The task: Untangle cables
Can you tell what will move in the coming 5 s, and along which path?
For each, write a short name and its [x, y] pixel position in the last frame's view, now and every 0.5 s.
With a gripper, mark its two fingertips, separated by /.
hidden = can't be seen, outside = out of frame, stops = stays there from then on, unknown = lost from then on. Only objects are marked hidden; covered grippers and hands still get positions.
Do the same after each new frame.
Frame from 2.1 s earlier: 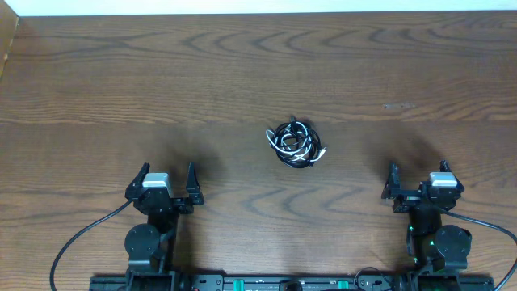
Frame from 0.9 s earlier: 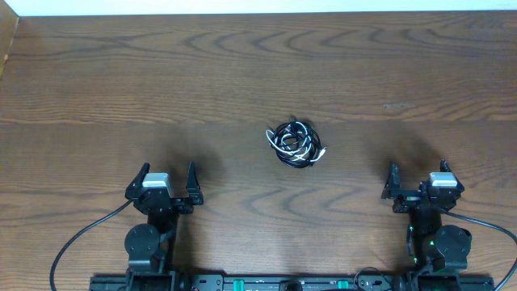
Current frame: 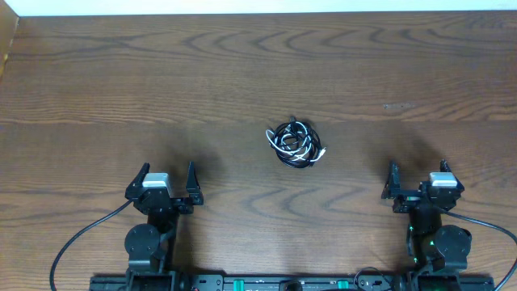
robot's left gripper: [150, 163]/[192, 163] [150, 163]/[192, 163] [150, 163]/[192, 163] [150, 163]/[192, 163] [153, 161]/[195, 163] [159, 149]/[204, 159] [205, 115]/[238, 132] [231, 132]/[252, 128] [224, 136]/[248, 129] stops
robot's right gripper: [392, 162]/[438, 162] [378, 162]/[420, 156] [424, 143]/[492, 135] [360, 127]/[396, 106] [311, 129]/[341, 129] [307, 110]/[338, 115] [296, 125]/[328, 131] [292, 130]/[326, 136] [288, 139]/[315, 146] [293, 136]/[304, 139] [292, 131]/[292, 131]

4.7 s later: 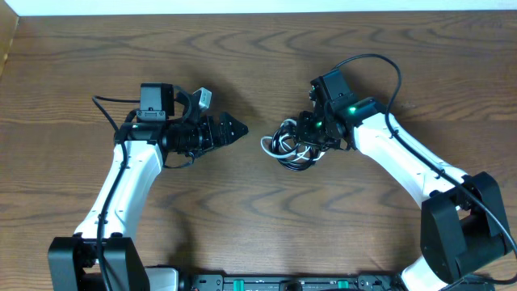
black cable: [296, 145] [293, 139] [269, 125] [259, 136] [257, 139] [257, 138] [259, 134] [264, 126] [251, 125] [235, 127] [233, 127]
black cable: [296, 146] [294, 142] [272, 132] [263, 142] [262, 145] [262, 144] [265, 142] [266, 137] [245, 141] [232, 142] [230, 142]
white cable: [291, 144] [292, 143] [270, 140] [265, 146] [265, 148] [265, 148] [266, 146] [266, 143] [261, 139] stops
robot's left gripper: [222, 137]/[247, 129] [222, 138]/[246, 128] [223, 142]/[245, 125] [220, 144]/[243, 126] [215, 146]/[239, 128] [217, 138]/[240, 118] [230, 131]/[231, 130] [248, 96]/[249, 96] [252, 108]/[273, 104] [159, 136]/[185, 118] [162, 125]/[185, 109]
robot's right gripper: [297, 137]/[299, 137] [286, 126]/[286, 126] [264, 106]/[264, 106] [287, 127]/[290, 129] [290, 127]/[302, 132] [291, 128]/[303, 134] [291, 130]/[305, 135] [286, 131]/[298, 135] [283, 131]/[294, 134] [279, 131]/[292, 134] [277, 129]/[292, 133]

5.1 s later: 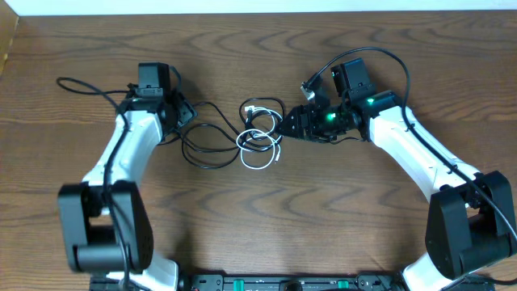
black cable: [233, 127] [233, 127] [233, 127] [234, 118] [245, 98] [258, 87] [262, 84] [267, 85] [267, 85] [274, 88] [305, 75]
black cable: [230, 142] [230, 142] [230, 142] [230, 142] [229, 128] [229, 127] [230, 126] [231, 127] [232, 126] [244, 127] [254, 127]
robot's left gripper: [163, 126]/[186, 110] [171, 131]/[185, 122] [177, 132]/[182, 129] [189, 102]/[190, 101] [228, 64]/[229, 63] [262, 47]/[263, 47] [278, 45]/[278, 45] [282, 48]/[282, 48] [281, 53]/[281, 52] [210, 86]/[211, 84] [195, 112]/[202, 103]
robot's right gripper: [277, 130]/[292, 134] [278, 130]/[294, 134] [278, 131]/[295, 135] [278, 130]/[295, 134] [279, 129]/[297, 133] [278, 128]/[298, 133] [263, 122]/[288, 118] [270, 105]/[291, 101] [270, 104]/[270, 104] [305, 87]/[305, 87] [315, 56]/[315, 56]

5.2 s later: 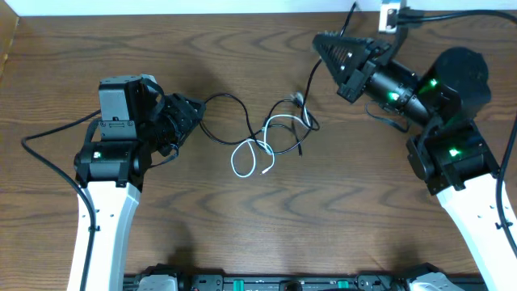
black cable: [323, 65] [326, 74] [329, 113] [315, 99] [294, 120] [263, 128] [263, 130] [263, 134] [262, 134] [260, 133] [255, 133]
robot's left gripper: [192, 116]/[204, 103] [192, 118]/[204, 104] [195, 121]/[207, 108] [197, 111]/[205, 103] [195, 113]/[212, 83] [219, 111]/[227, 76] [237, 114]/[239, 80] [243, 115]/[243, 89] [243, 109]/[244, 97] [243, 107]/[243, 100] [241, 102]/[241, 100]
robot's right gripper: [317, 40]/[317, 40] [302, 46]/[302, 46] [333, 80]/[333, 80] [311, 72]/[311, 72] [271, 129]/[271, 129] [264, 150]/[264, 150] [262, 151]/[262, 151] [257, 155]/[257, 155] [256, 153]/[256, 153] [256, 153]/[256, 153] [253, 164]/[256, 136]

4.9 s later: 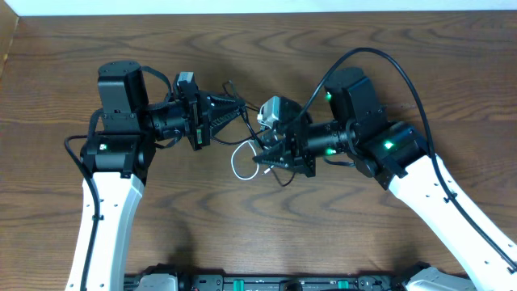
black cable: [258, 133] [246, 108] [232, 68] [216, 58] [216, 48] [215, 39] [224, 39] hidden [210, 27] [184, 27] [115, 41]
white cable: [261, 138] [257, 142] [251, 144] [246, 146] stops
robot's left gripper: [243, 104]/[243, 102] [235, 68]/[235, 66] [223, 17]/[222, 15] outside [234, 21]/[235, 20] outside outside outside outside outside [51, 42]/[88, 29]
robot's right gripper: [255, 158]/[256, 145] [263, 150]/[275, 116] [278, 136]/[295, 113] [279, 137]/[297, 115] [280, 139]/[300, 118] [282, 137]/[303, 117] [282, 137]/[304, 118] [282, 136]/[305, 116] [282, 135]/[305, 116] [283, 133]/[307, 118] [284, 128]/[311, 115]

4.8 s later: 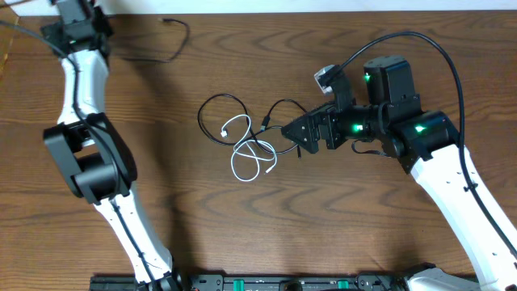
black cable: [126, 36] [99, 50] stops
black cable: [255, 126] [255, 126] [255, 126] [255, 126] [255, 126] [255, 126] [256, 128] [257, 104] [269, 88] [283, 77] [289, 74]
white cable: [249, 149] [249, 149] [249, 149] [249, 149] [249, 149] [249, 149] [251, 152] [246, 136] [259, 126] [277, 119] [280, 115]
robot's left gripper: [50, 31]/[87, 19] [93, 39]/[127, 29] [142, 73]/[171, 60] [187, 111]/[216, 100] [190, 126]/[217, 120] [198, 126]/[209, 124] [202, 127]/[204, 127] [218, 74]/[219, 74] [260, 46]/[262, 46] [282, 35]/[284, 35] [283, 35]/[284, 34]
robot's right gripper: [284, 130]/[309, 116] [285, 128]/[311, 114] [293, 126]/[325, 117] [302, 129]/[337, 124] [303, 132]/[338, 128] [303, 130]/[338, 126] [302, 130]/[338, 125] [302, 128]/[337, 123] [299, 126]/[334, 123] [291, 109]/[318, 110] [293, 104]/[309, 105]

